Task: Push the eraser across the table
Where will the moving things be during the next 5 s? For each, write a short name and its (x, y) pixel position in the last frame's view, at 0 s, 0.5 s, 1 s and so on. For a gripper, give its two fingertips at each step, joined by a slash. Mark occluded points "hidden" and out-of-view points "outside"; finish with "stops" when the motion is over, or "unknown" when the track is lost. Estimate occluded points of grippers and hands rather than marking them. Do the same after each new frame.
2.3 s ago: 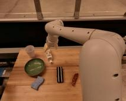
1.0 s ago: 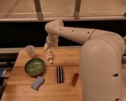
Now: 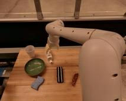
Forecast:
black and white striped eraser: (60, 75) (60, 75) (60, 75) (60, 75) (60, 75) (60, 75) (60, 75) (58, 75) (57, 76) stops
robot's right gripper: (47, 52)/(57, 49) (54, 55)/(65, 53) (63, 60)/(73, 58) (62, 60)/(72, 58) (63, 64)/(74, 63) (64, 69)/(74, 68) (64, 73)/(74, 71) (63, 74)/(73, 72) (57, 75)/(67, 72) (55, 75)/(65, 72) (66, 70)/(76, 68)

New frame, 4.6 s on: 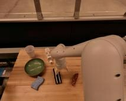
black and white striped eraser: (57, 76) (57, 76) (57, 76) (56, 77) (53, 79) (53, 79) (53, 79) (53, 79) (55, 77) (54, 78) (49, 80)
robot's right gripper: (57, 74)/(67, 71) (66, 70)/(77, 68) (63, 72)/(73, 70) (59, 75)/(69, 73) (54, 77)/(64, 74) (50, 78)/(61, 75) (49, 77)/(59, 74) (49, 77)/(59, 74) (57, 76)/(66, 74) (58, 76)/(68, 74) (52, 79)/(62, 76)

